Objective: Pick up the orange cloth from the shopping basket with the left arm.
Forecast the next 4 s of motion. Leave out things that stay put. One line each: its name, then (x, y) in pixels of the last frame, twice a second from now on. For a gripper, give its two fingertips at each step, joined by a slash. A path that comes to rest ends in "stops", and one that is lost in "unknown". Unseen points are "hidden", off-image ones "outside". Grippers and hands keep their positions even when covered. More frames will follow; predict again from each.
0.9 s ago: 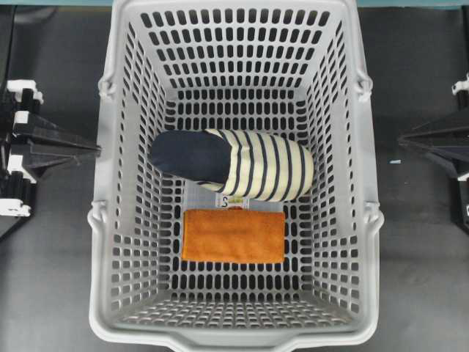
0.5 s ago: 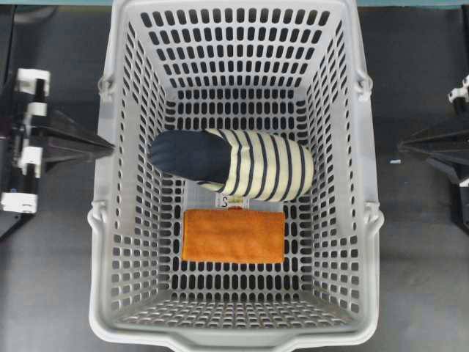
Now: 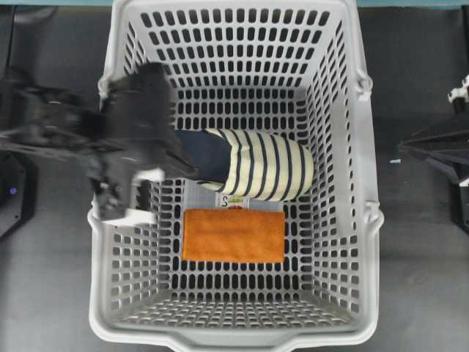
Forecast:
orange cloth: (233, 236) (233, 236) (233, 236) (233, 236) (232, 236) (232, 235) (234, 225) (237, 214) (238, 208)
robot's left gripper: (203, 163)/(203, 169) (229, 188)/(228, 202) (256, 185)/(253, 244) (255, 202)/(255, 257) (247, 205)/(246, 257) (247, 225)/(247, 236) (264, 212)/(264, 225) (256, 194)/(256, 208) (262, 190)/(263, 205)
robot's right gripper: (421, 152)/(420, 141) (424, 151)/(422, 140) (432, 152)/(430, 141) (431, 153)/(430, 142) (429, 155)/(427, 144) (427, 156)/(425, 145) (426, 157)/(424, 146) (426, 158)/(424, 147) (430, 156)/(428, 146)

